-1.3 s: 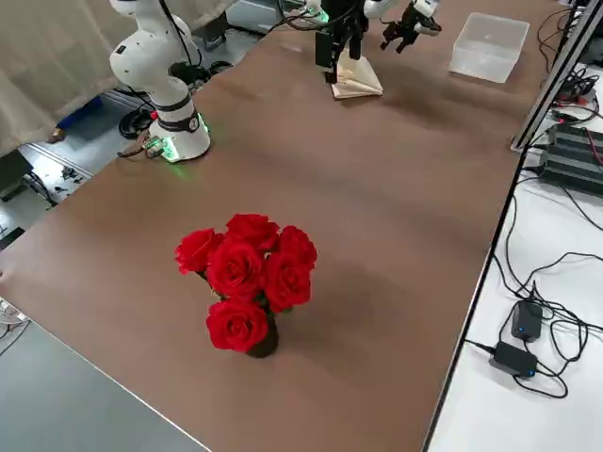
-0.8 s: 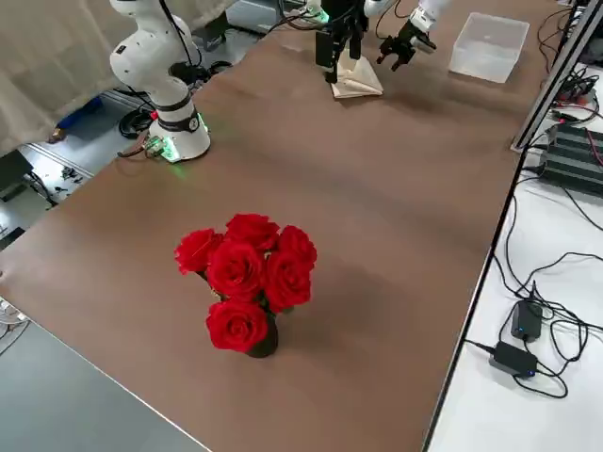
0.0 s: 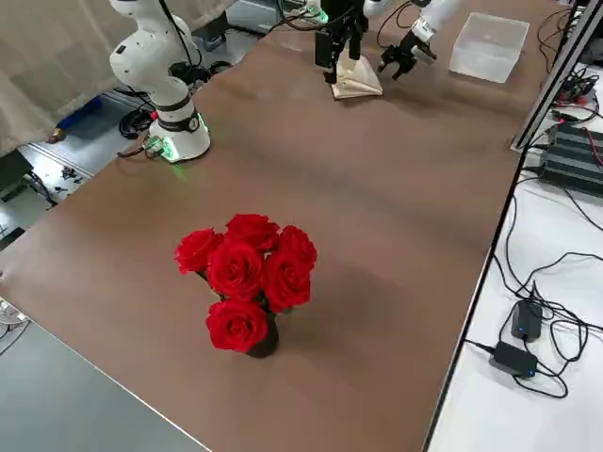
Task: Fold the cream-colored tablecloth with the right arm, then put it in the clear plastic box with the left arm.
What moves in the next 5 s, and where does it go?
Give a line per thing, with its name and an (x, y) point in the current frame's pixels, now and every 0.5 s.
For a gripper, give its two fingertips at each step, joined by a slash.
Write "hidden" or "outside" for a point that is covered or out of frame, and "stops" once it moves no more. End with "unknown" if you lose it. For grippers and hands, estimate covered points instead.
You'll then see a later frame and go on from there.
cream-colored tablecloth: (355, 77) (356, 77) (354, 75) (352, 72) (350, 70) (376, 49) (404, 30) (434, 14) (457, 7) (469, 9) (475, 16)
robot's left gripper: (380, 69)/(393, 77) (366, 76)/(380, 84) (361, 78)/(373, 85) (361, 81)/(363, 82) (363, 69)/(365, 70) (385, 37)/(388, 39) (423, 9)/(425, 11) outside outside outside outside/(491, 0)

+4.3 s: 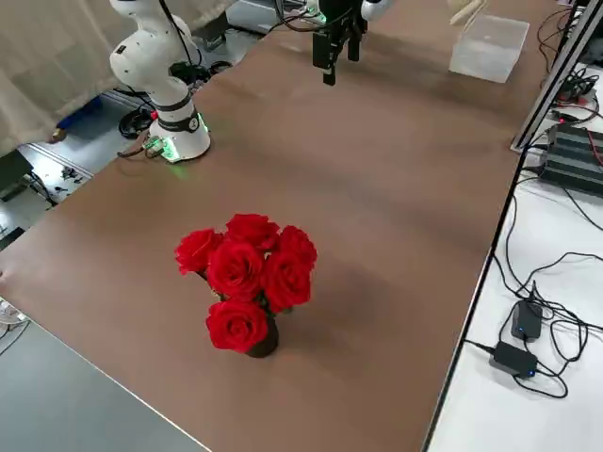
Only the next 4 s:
cream-colored tablecloth: (467, 6) (473, 13) (475, 22) (475, 32) (480, 39) (486, 46) stops
robot's left gripper: outside outside (487, 13)/(491, 13) (486, 14)/(503, 16) (493, 12)/(516, 11) outside outside outside outside
robot's right gripper: (330, 83)/(352, 61) (330, 83)/(352, 61) (330, 83)/(352, 61) (330, 83)/(352, 61) (330, 83)/(352, 61) (330, 82)/(353, 60) (335, 76)/(356, 54) (342, 51)/(363, 29) (329, 24)/(352, 3)

